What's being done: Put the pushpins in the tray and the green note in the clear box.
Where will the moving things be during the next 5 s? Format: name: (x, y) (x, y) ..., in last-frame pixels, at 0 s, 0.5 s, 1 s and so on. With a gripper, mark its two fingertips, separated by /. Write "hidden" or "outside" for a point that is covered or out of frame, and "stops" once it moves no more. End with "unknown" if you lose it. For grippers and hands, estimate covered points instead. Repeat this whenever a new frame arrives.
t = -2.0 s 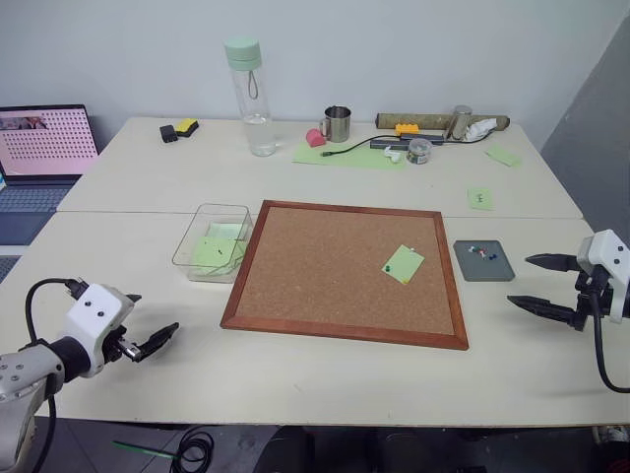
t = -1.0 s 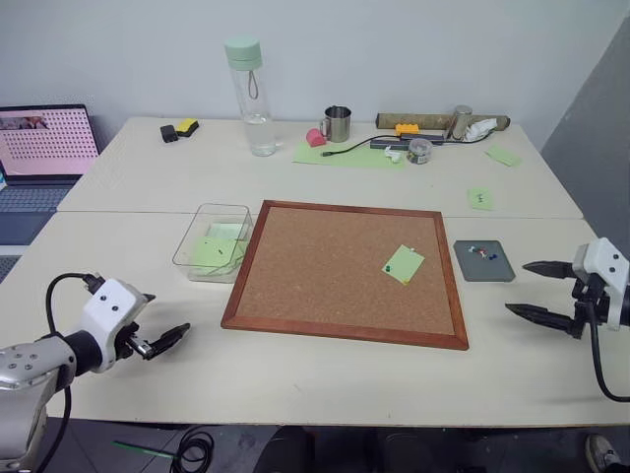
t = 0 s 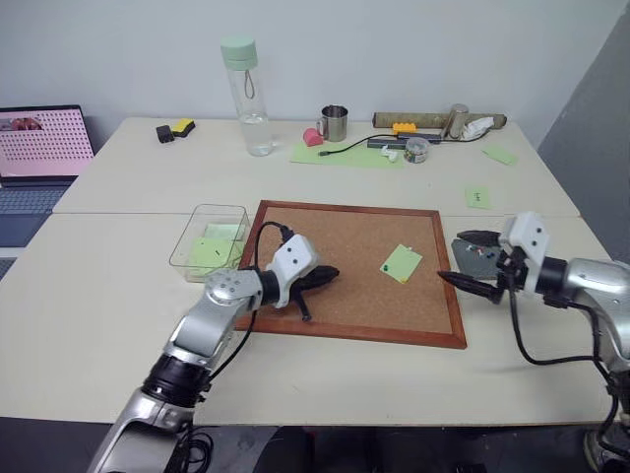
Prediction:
white pushpin: (409, 248) (409, 248) (409, 248) (408, 248) (428, 234) (464, 238) (469, 262) hidden hidden hidden hidden
yellow pushpin: (403, 281) (403, 281) (403, 281) (403, 281) (403, 282) (403, 283) (403, 283) (403, 283) (403, 283) (400, 280) (424, 256)
right gripper: (457, 235)/(437, 273) (436, 236)/(421, 262) (421, 240)/(412, 256) (408, 245)/(405, 249) (428, 231)/(425, 235) (466, 232)/(462, 237) (483, 245)/(468, 260) (413, 261)/(404, 285) (401, 272)/(396, 286) (400, 276)/(397, 282) (425, 252)/(423, 256)

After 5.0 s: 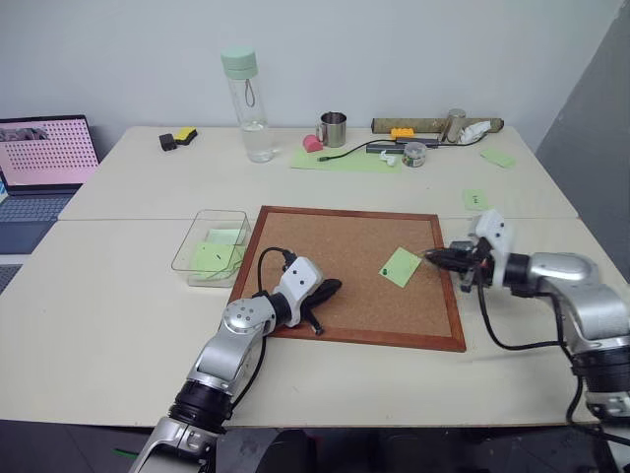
yellow pushpin: (424, 256) (474, 266) (474, 267) (474, 267) hidden hidden hidden hidden hidden hidden hidden
green pushpin: (385, 271) (385, 273) (385, 273) (385, 273) (382, 269) (378, 261) (378, 260) (374, 268) (368, 277) (367, 279) (428, 245)
green note: (400, 267) (401, 268) (401, 268) (401, 268) (399, 262) (396, 252) (395, 245) (388, 246) (380, 251) (366, 251) (354, 244)
left gripper: (341, 281)/(343, 284) (341, 282)/(343, 285) (341, 282)/(343, 285) (341, 282)/(343, 285) (340, 282)/(342, 285) (340, 283)/(342, 286) (340, 257)/(351, 263) (353, 249)/(365, 254) (376, 255)/(380, 257) (367, 251)/(369, 253) (355, 243)/(357, 245)
right gripper: (425, 252)/(423, 256) (486, 247)/(474, 255) (446, 253)/(434, 266) (393, 261)/(383, 279) (380, 261)/(374, 274) (378, 258)/(376, 262) (378, 258)/(376, 262) (374, 266)/(372, 270) (367, 275)/(367, 279) (366, 277)/(366, 281) (428, 243)/(427, 247)

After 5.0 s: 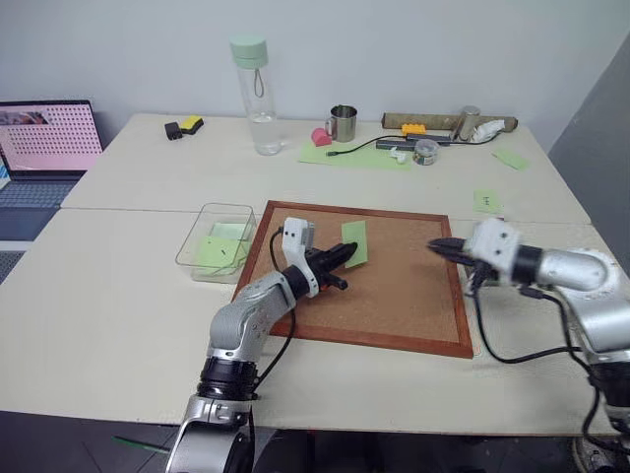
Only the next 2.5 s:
green pushpin: (428, 245) (479, 270) (481, 274) stops
green note: (354, 244) (352, 231) (297, 230) (228, 232) (220, 244) (224, 252)
left gripper: (355, 243)/(357, 245) (354, 230)/(356, 232) (296, 222)/(299, 224) (222, 216)/(227, 218) (179, 217)/(202, 227) (144, 219)/(179, 244)
right gripper: (428, 243)/(427, 247) (486, 255)/(479, 265) (459, 235)/(451, 257) (423, 212)/(417, 246) (441, 213)/(434, 249) (483, 221)/(472, 254)

